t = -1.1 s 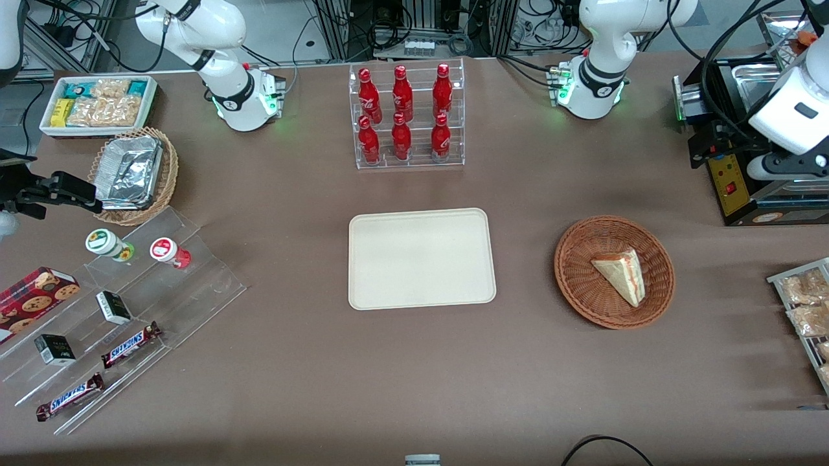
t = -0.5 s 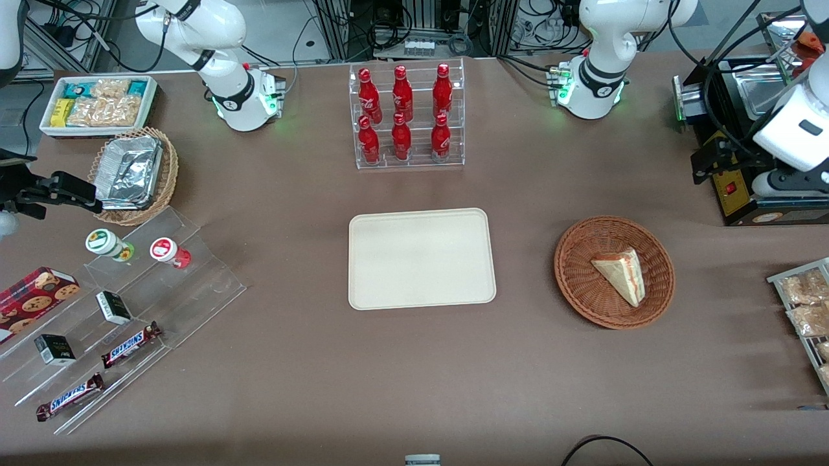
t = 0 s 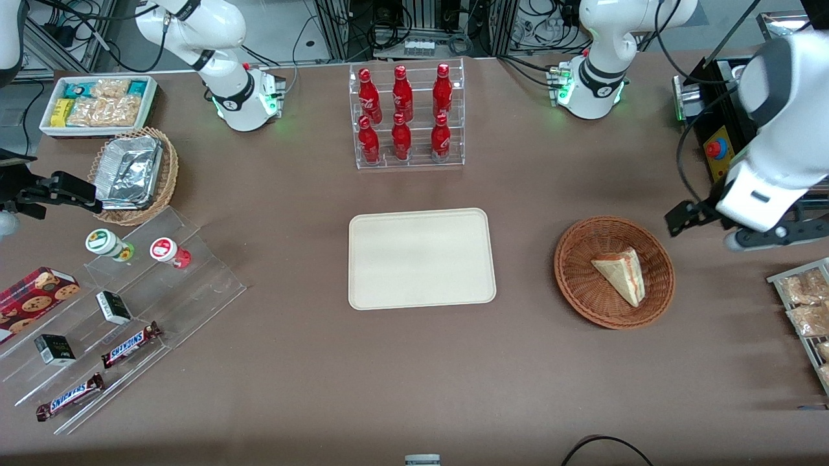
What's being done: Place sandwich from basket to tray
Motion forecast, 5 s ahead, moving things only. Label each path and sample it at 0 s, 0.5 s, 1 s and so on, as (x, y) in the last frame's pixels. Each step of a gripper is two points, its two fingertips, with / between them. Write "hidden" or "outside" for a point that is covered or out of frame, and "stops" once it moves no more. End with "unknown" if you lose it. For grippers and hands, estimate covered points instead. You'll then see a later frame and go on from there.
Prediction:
triangular sandwich: (622, 274) (622, 274) (622, 274) (622, 274) (622, 274) (625, 278) (636, 258) (576, 240) (497, 243) (442, 251) (422, 256)
gripper: (673, 233)/(721, 225) (642, 255)/(677, 240) (629, 261)/(661, 244) (617, 270)/(647, 255) (611, 268)/(640, 253) (621, 268)/(631, 262) (637, 245)/(643, 243) (575, 220)/(582, 219) (485, 220)/(491, 219) (434, 230)/(440, 229) (416, 237)/(422, 237)

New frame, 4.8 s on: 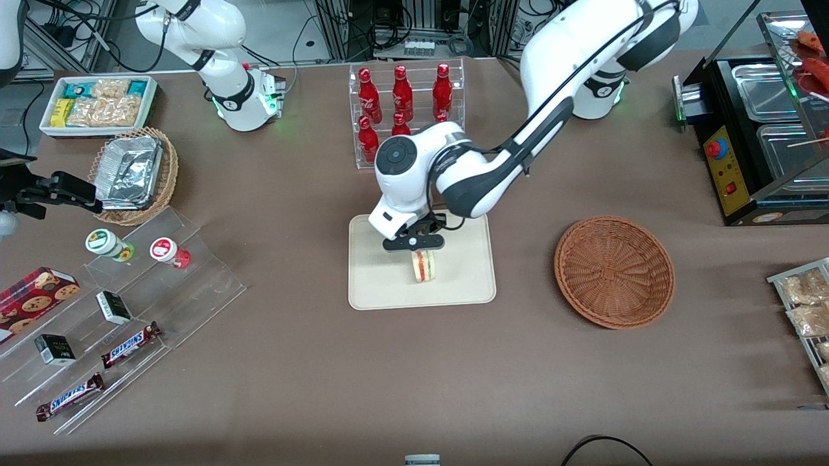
gripper: (419, 237)/(424, 236) (418, 241)/(423, 241) (404, 241)/(430, 240) (399, 238)/(436, 230) (426, 225)/(466, 209) (510, 206)/(557, 190) (578, 195)/(629, 183) (637, 180)/(693, 173) (689, 164)/(748, 162) (698, 161)/(757, 159) (711, 156)/(767, 157)

